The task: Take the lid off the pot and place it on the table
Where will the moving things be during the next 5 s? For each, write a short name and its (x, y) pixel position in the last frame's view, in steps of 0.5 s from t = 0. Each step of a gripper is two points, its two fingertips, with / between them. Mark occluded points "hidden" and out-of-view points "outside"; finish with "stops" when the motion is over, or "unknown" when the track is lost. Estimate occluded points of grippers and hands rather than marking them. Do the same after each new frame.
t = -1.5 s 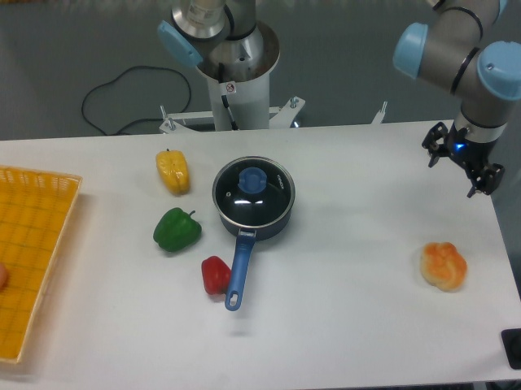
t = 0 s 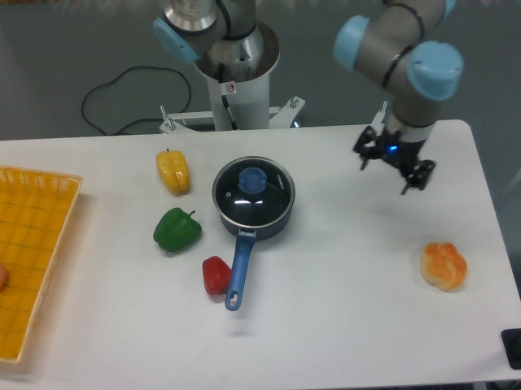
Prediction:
glass lid with blue knob: (253, 192) (253, 192) (253, 192) (253, 192) (253, 192) (253, 192) (253, 192) (253, 192) (253, 192) (254, 192) (263, 194)
gripper: (405, 186)/(367, 165) (328, 198)/(296, 171) (300, 184)/(274, 156) (277, 193)/(263, 159) (269, 196)/(260, 161) (266, 201)/(258, 166) (261, 200)/(253, 165) (258, 199)/(251, 167) (257, 197)/(251, 171) (256, 194)/(252, 176) (261, 196)/(256, 179)

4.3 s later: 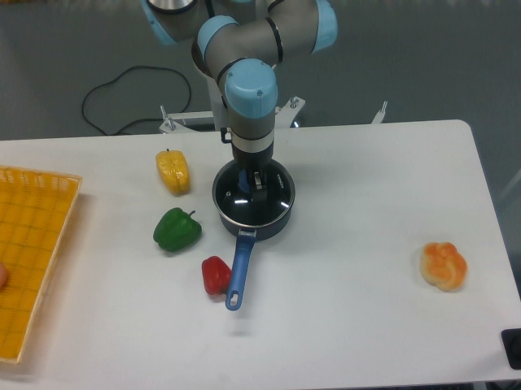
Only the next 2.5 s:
glass lid with blue knob: (253, 192) (255, 193) (274, 196) (306, 205) (344, 220) (361, 229)
gripper: (256, 195)/(251, 173) (257, 194)/(253, 177) (266, 197)/(262, 180) (311, 202)/(303, 185) (353, 225)/(343, 208) unknown

